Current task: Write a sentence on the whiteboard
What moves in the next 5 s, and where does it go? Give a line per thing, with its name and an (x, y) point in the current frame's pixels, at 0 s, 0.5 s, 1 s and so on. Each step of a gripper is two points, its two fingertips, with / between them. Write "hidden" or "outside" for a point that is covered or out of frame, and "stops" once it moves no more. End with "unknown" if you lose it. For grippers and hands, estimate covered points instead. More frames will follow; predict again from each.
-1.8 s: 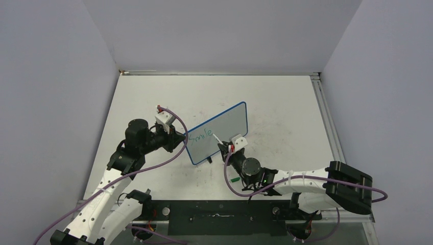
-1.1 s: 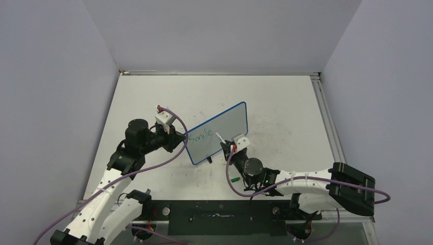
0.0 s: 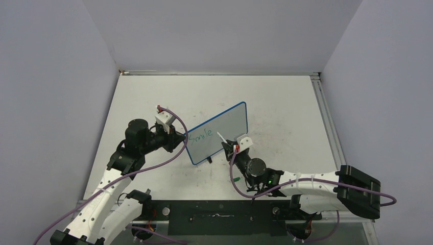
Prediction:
white marker pen: (225, 142) (229, 137) stops
robot's right gripper: (223, 141)/(226, 140) (225, 138)/(228, 137) (229, 134)/(231, 132) (226, 134)/(228, 132) (225, 131)/(227, 129) (227, 137)/(229, 136) (229, 135)/(232, 133) stops

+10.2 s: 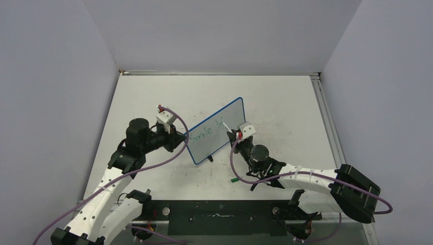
white marker pen: (231, 131) (234, 128) (233, 129) (233, 129) (234, 127) (234, 127) (233, 127) (233, 130) (234, 132) (239, 128) (247, 122)
robot's right gripper: (228, 131)/(231, 130) (232, 127)/(234, 126) (231, 129)/(233, 127) (230, 130)/(233, 128) (232, 127)/(235, 126) (232, 125)/(235, 124) (230, 126)/(233, 125) (230, 129)/(233, 128) (231, 132)/(234, 131) (236, 128)/(239, 127) (244, 122)/(247, 121)

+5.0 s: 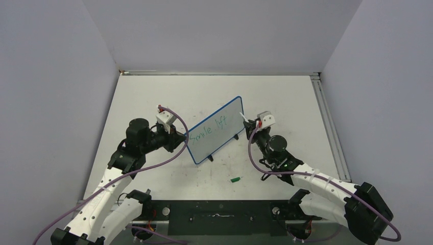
white marker pen: (248, 122) (230, 137) (226, 145) (226, 146) (226, 146) (227, 146) (227, 146) (227, 143) (227, 143) (229, 143) (230, 141)
robot's right gripper: (245, 121)/(247, 120) (228, 138)/(230, 136) (223, 146)/(225, 145) (222, 147)/(224, 145) (222, 148)/(224, 146) (224, 146)/(226, 144) (223, 146)/(225, 144) (223, 144)/(225, 142) (224, 144)/(226, 143) (226, 143)/(228, 141) (227, 141)/(229, 140)

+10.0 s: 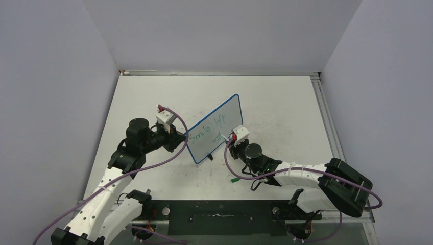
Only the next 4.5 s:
white marker pen: (229, 141) (230, 140) (231, 139) (233, 137) (234, 135) (236, 133) (233, 136) stops
robot's right gripper: (226, 141)/(229, 140) (228, 140)/(230, 138) (228, 140)/(230, 139) (229, 142)/(231, 140) (229, 139)/(231, 138) (233, 133)/(236, 131) (231, 137)/(234, 135) stops

